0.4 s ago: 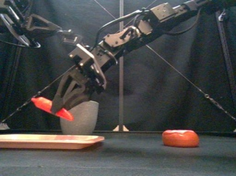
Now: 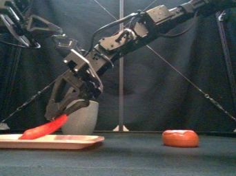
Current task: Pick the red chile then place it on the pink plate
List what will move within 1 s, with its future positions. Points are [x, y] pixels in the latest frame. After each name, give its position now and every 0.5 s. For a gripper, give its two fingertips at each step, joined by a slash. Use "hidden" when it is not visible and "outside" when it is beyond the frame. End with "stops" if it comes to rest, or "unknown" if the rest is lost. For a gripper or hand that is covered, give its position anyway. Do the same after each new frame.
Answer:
red chile: [44, 129] [50, 136] [50, 136]
robot's right gripper: [50, 109]/[61, 114] [85, 64]/[91, 74] [136, 25]/[136, 38]

